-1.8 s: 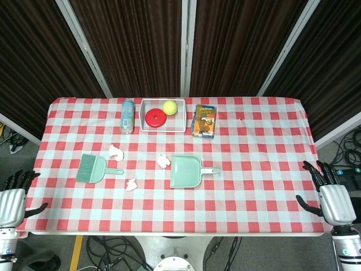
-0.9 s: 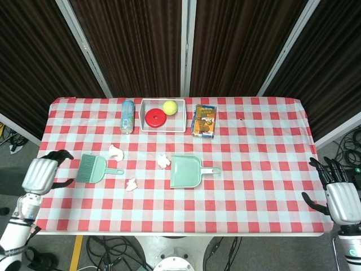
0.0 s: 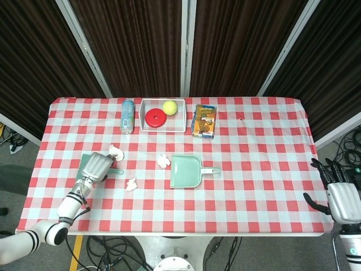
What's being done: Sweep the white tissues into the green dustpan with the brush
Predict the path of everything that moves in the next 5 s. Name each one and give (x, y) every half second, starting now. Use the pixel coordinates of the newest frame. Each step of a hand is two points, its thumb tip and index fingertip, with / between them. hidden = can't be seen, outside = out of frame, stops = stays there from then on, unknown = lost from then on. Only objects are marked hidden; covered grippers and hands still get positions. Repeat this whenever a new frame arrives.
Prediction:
green hand brush: (97, 169) (97, 169) (97, 169) (97, 169) (98, 167) (96, 173) (97, 175) (98, 176) (97, 173) (97, 169) (108, 157)
left robot hand: (106, 177)/(114, 161) (108, 177)/(116, 163) (110, 177)/(117, 164) (110, 176)/(118, 162) (109, 170)/(112, 159) (107, 176)/(109, 166) (108, 179)/(110, 169) (108, 179)/(111, 170) (107, 176)/(109, 167) (108, 170)/(110, 162) (118, 156)/(121, 147)
right robot hand: (304, 194)/(312, 159) (305, 194)/(314, 160) (305, 194)/(313, 159) (304, 194)/(312, 159) (280, 187)/(278, 160) (236, 178)/(229, 158) (218, 177)/(211, 161) (213, 177)/(206, 161) (211, 176)/(204, 160) (211, 174)/(205, 159) (216, 172)/(209, 157)

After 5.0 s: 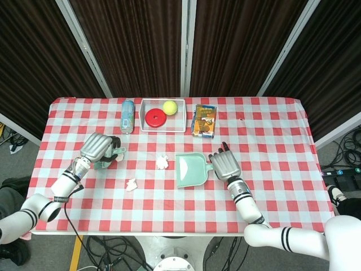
green hand brush: (107, 156) (128, 161) (147, 167) (141, 173) (132, 171) (145, 168) (166, 169) (171, 169) (162, 168) (139, 162) (126, 158)
green dustpan: (195, 169) (189, 167) (185, 168) (184, 169) (185, 169) (184, 168) (181, 167) (174, 170) stops
crumpled white tissue: (117, 154) hidden hidden (155, 160) (155, 160) (159, 162) hidden hidden (171, 161) stops
crumpled white tissue: (162, 162) (162, 162) (163, 164) (165, 167) (166, 168) (166, 169) (174, 169) hidden (177, 171) stops
crumpled white tissue: (131, 185) (131, 185) (131, 185) (132, 184) hidden hidden hidden hidden (168, 178) stops
left robot hand: (117, 155)/(119, 146) (139, 161)/(142, 152) (156, 168)/(160, 159) (149, 174)/(152, 164) (139, 171)/(140, 161) (153, 167)/(154, 157) (173, 168)/(175, 158) (179, 170)/(181, 161) (169, 170)/(172, 160) (148, 163)/(149, 153) (135, 160)/(138, 150)
right robot hand: (216, 172)/(210, 157) (208, 170)/(203, 155) (203, 170)/(198, 155) (202, 170)/(196, 155) (203, 169)/(197, 155) (201, 169)/(196, 154) (200, 168)/(194, 153) (193, 171)/(188, 156) (193, 171)/(188, 156) (196, 175)/(188, 154) (219, 169)/(211, 145)

